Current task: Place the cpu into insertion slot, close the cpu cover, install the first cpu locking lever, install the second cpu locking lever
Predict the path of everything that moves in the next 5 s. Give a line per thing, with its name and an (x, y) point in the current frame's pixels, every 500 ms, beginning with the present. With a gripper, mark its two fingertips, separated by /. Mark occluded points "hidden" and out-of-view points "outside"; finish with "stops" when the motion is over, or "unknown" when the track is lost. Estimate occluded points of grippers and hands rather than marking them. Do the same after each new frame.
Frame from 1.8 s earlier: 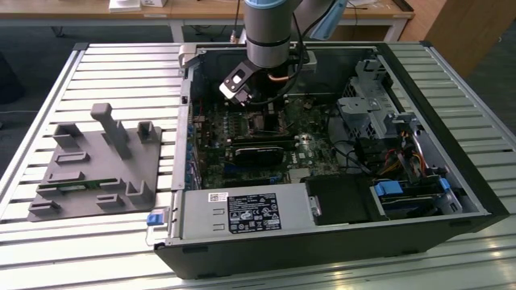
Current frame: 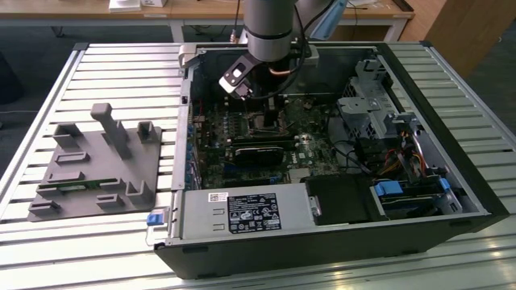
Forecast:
gripper: (268, 131)/(267, 117) (268, 128)/(267, 121) (268, 125)/(268, 124) (268, 124)/(268, 123) (268, 122)/(268, 122) (268, 121)/(268, 121) (268, 119)/(268, 119) (269, 115)/(269, 115) (269, 111)/(269, 111) stops

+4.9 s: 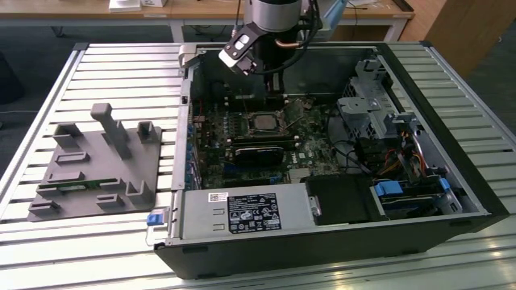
gripper: (270, 109)/(270, 109) (273, 110)/(273, 109) (277, 109)/(277, 109) (281, 109)/(281, 109) (284, 109)/(284, 109) (289, 109)/(289, 108) (293, 109)/(293, 108) (297, 108)/(297, 108) (301, 108)/(301, 107) (303, 108)/(303, 107) (305, 107)/(305, 107)

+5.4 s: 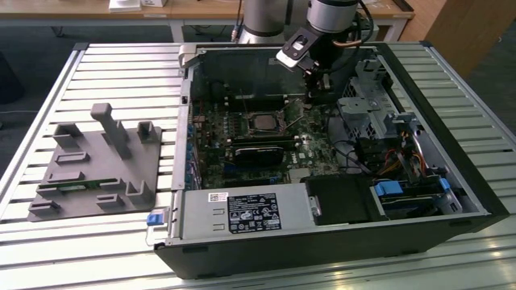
metal cpu socket cover: (293, 112) (293, 112) (293, 112) (293, 112) (292, 111) (289, 110) (285, 109) (279, 109) (272, 113) (266, 120) (265, 121)
gripper: (308, 107)/(308, 107) (310, 108)/(310, 107) (310, 109)/(310, 109) (309, 111)/(309, 111) (306, 111)/(306, 111) (302, 111)/(302, 111) (296, 112)/(296, 111) (289, 112)/(289, 112) (286, 112)/(286, 112) (285, 115)/(285, 115) (273, 117)/(273, 117)

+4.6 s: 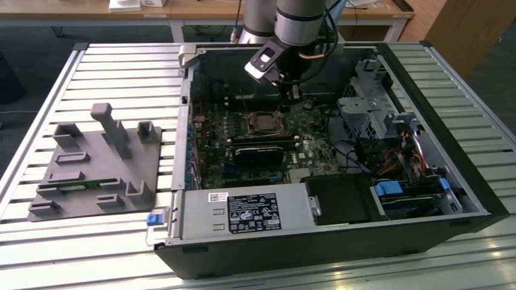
gripper: (283, 116)/(283, 116) (272, 118)/(272, 117) (270, 120)/(270, 120) (263, 122)/(263, 121) (260, 123)/(260, 123) (259, 125)/(259, 125) (258, 126)/(258, 126) (259, 127)/(259, 126) (260, 126)/(260, 126) stops

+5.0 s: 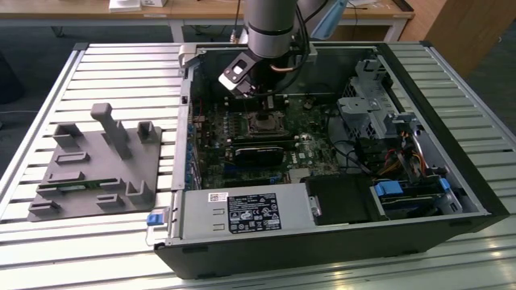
gripper: (263, 123)/(263, 123) (266, 123)/(266, 123) (266, 123)/(266, 123) (266, 122)/(266, 122) (267, 120)/(267, 120) (267, 117)/(267, 117) (267, 113)/(267, 113) (268, 109)/(268, 109) stops

